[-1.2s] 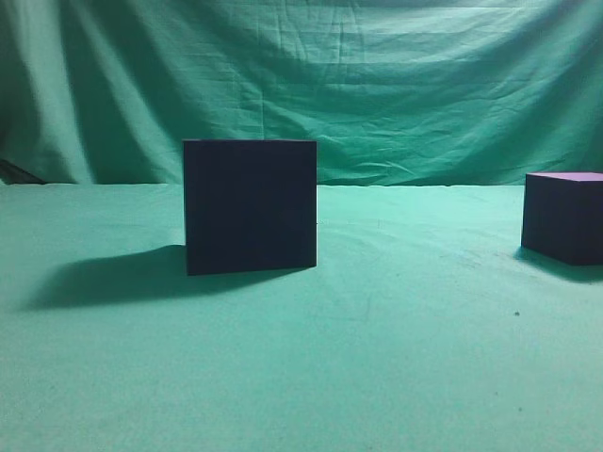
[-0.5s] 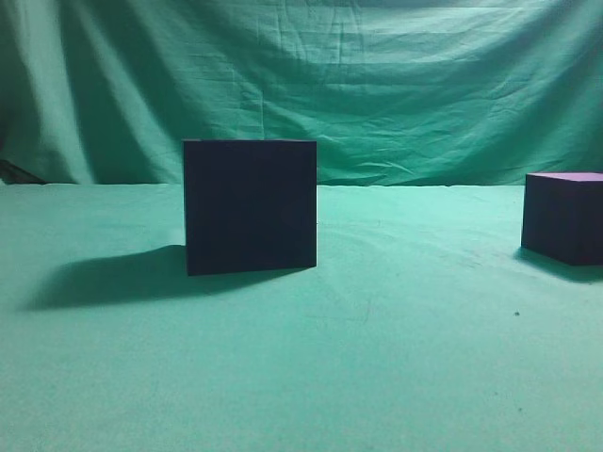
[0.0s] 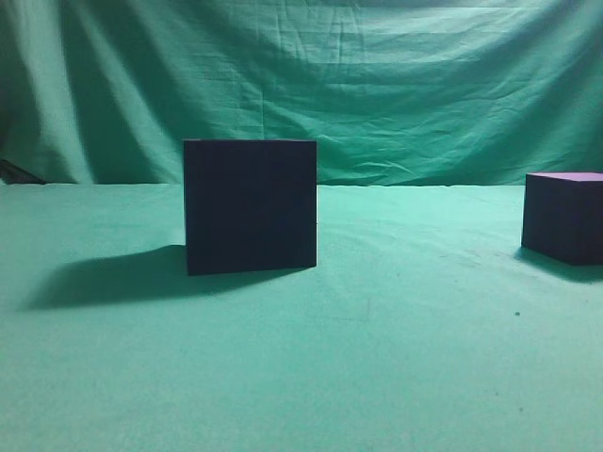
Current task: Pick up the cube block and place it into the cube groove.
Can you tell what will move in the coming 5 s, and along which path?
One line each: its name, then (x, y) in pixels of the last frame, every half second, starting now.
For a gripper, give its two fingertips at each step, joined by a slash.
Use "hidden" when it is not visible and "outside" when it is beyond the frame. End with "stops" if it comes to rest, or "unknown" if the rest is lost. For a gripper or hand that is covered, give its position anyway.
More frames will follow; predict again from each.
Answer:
small purple cube: (571, 218) (571, 218) (571, 218) (571, 218) (567, 212) (561, 202) (480, 172) (381, 138) (282, 104) (266, 108) (268, 130)
large dark box with cube groove: (250, 206) (250, 206) (250, 206) (250, 206) (250, 206) (250, 206) (251, 206) (252, 206) (253, 206) (259, 207) (263, 208)
robot gripper: outside outside outside (582, 108)/(601, 104) (569, 136)/(601, 129) (546, 185)/(601, 175) (455, 165)/(524, 160) (346, 129)/(426, 130) (237, 92)/(327, 100) (218, 98)/(311, 105) (213, 115)/(312, 120)

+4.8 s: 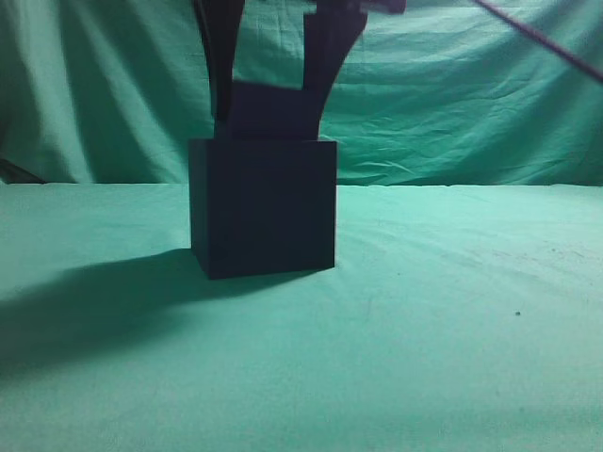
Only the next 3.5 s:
robot gripper: (220, 121)/(311, 126) (200, 103)/(315, 108) outside outside outside outside outside outside

